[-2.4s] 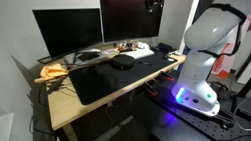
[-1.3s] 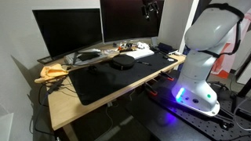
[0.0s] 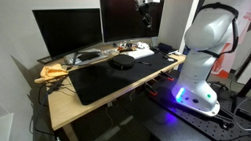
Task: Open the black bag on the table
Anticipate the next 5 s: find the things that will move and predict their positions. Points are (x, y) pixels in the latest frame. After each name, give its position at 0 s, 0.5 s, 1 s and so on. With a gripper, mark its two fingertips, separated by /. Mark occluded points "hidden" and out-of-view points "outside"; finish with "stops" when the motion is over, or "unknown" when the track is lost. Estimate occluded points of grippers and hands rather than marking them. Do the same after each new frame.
gripper: (150, 30)/(150, 30) (149, 32)/(149, 32) (149, 31)/(149, 31) (145, 36)/(145, 36) (143, 44)/(142, 44) (142, 47)/(142, 47) (142, 50)/(142, 50) (142, 51)/(142, 51) (139, 52)/(139, 52) (137, 55)/(137, 55) (137, 57)/(137, 57)

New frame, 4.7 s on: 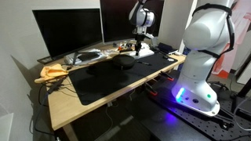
round black zip case: (124, 62) (124, 62) (124, 62) (124, 62) (123, 62) (123, 62) (122, 62) (122, 61) (121, 60) (120, 59) (119, 58)
gripper: (137, 55)/(137, 55) (137, 58)/(137, 58) (135, 59)/(135, 59) (135, 59)/(135, 59) (135, 58)/(135, 59) (134, 58)/(134, 58) (134, 57)/(134, 57) (133, 54)/(133, 54) (132, 52)/(132, 52) (130, 50)/(130, 50) (127, 48)/(127, 48)

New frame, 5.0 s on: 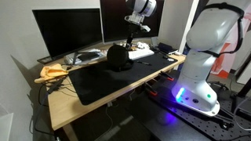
round black zip case: (119, 58) (118, 59) (117, 60) (116, 63) (115, 68) stops
gripper: (127, 48)/(127, 48) (123, 47)/(123, 47) (120, 48)/(120, 48) (119, 49)/(119, 49) (119, 48)/(119, 48) (126, 48)/(126, 48) (134, 49)/(134, 49) (138, 50)/(138, 50) (141, 50)/(141, 51) (141, 46)/(140, 48) (141, 46)/(139, 48)

